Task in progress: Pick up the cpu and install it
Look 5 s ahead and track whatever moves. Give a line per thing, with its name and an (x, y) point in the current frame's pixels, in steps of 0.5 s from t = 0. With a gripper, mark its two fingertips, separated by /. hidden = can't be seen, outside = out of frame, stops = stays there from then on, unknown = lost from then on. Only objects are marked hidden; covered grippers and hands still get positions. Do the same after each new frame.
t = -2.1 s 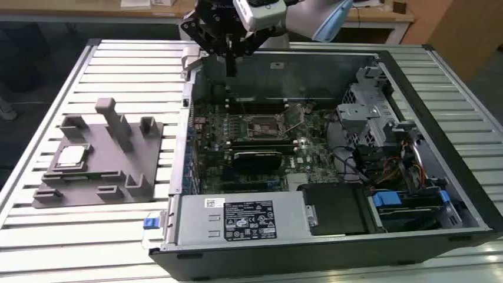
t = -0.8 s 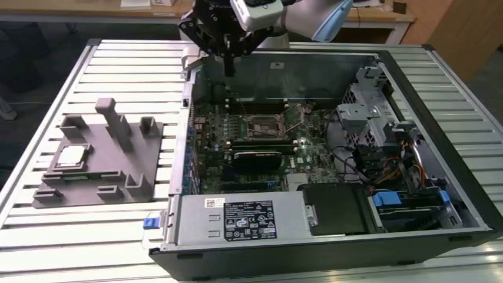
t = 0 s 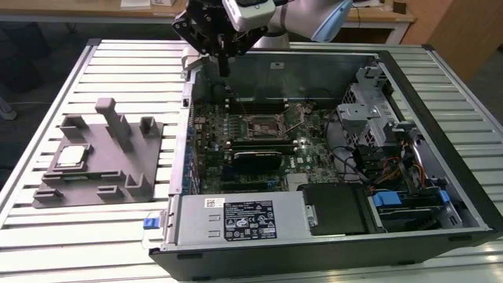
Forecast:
gripper: (226, 80)/(225, 80) (224, 81)/(223, 81) (222, 81)/(221, 81) (220, 81)/(220, 81) (218, 81)/(218, 81) (217, 81)/(216, 81) (215, 81)/(214, 81) (213, 81)/(213, 81) (211, 81)/(211, 81) stops

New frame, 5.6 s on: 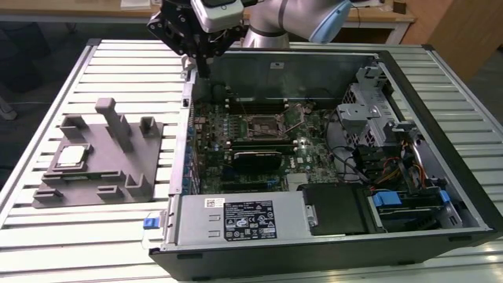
gripper: (206, 81)/(206, 81) (204, 81)/(204, 81) (202, 81)/(201, 81) (200, 81)/(199, 81) (198, 81)/(198, 81) (196, 82)/(196, 82) (194, 82)/(193, 82) (192, 82)/(191, 82) (189, 82)/(189, 82) (187, 82)/(187, 82) (185, 82)/(184, 82)

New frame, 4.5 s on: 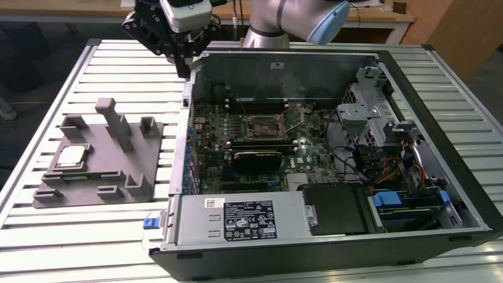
gripper: (187, 82)/(187, 82) (185, 82)/(184, 82) (182, 82)/(182, 82) (180, 82)/(180, 82) (178, 82)/(177, 82) (175, 82)/(175, 82) (173, 82)/(172, 82) (169, 82)/(168, 82) (161, 82)/(161, 82) (155, 82)/(154, 82) (149, 82)/(149, 82)

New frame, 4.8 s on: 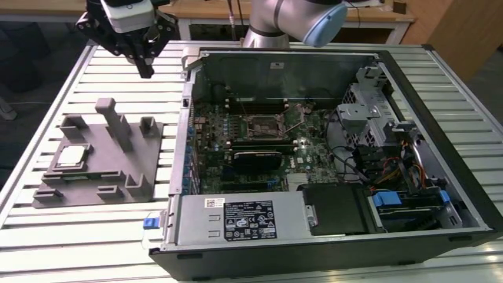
gripper: (151, 82)/(151, 82) (146, 83)/(145, 82) (141, 83)/(141, 83) (137, 83)/(136, 83) (132, 83)/(132, 83) (128, 83)/(127, 83) (123, 83)/(123, 83) (119, 83)/(119, 83) (115, 83)/(115, 83) (111, 83)/(111, 83) (107, 84)/(106, 84)

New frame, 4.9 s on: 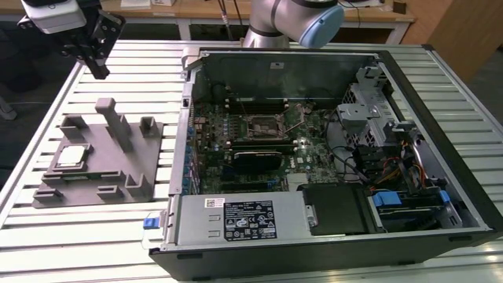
gripper: (108, 84)/(107, 84) (103, 84)/(103, 84) (99, 84)/(99, 84) (95, 84)/(95, 84) (91, 84)/(90, 84) (86, 84)/(86, 84) (80, 84)/(80, 84) (75, 84)/(74, 84) (70, 85)/(70, 85) (67, 85)/(66, 85) (62, 85)/(62, 85)

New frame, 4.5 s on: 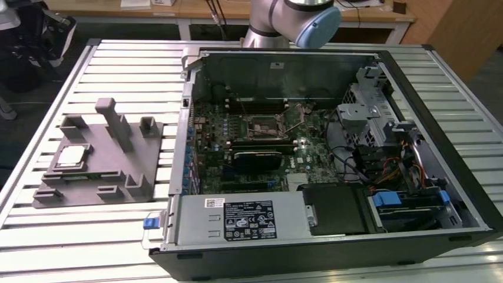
gripper: (67, 85)/(66, 85) (62, 85)/(62, 85) (56, 85)/(55, 85) (49, 86)/(49, 86) (44, 86)/(44, 86) (38, 87)/(37, 87) (32, 87)/(31, 87) (26, 87)/(26, 87) (22, 87)/(21, 87) (17, 88)/(16, 88) (15, 89)/(14, 89)

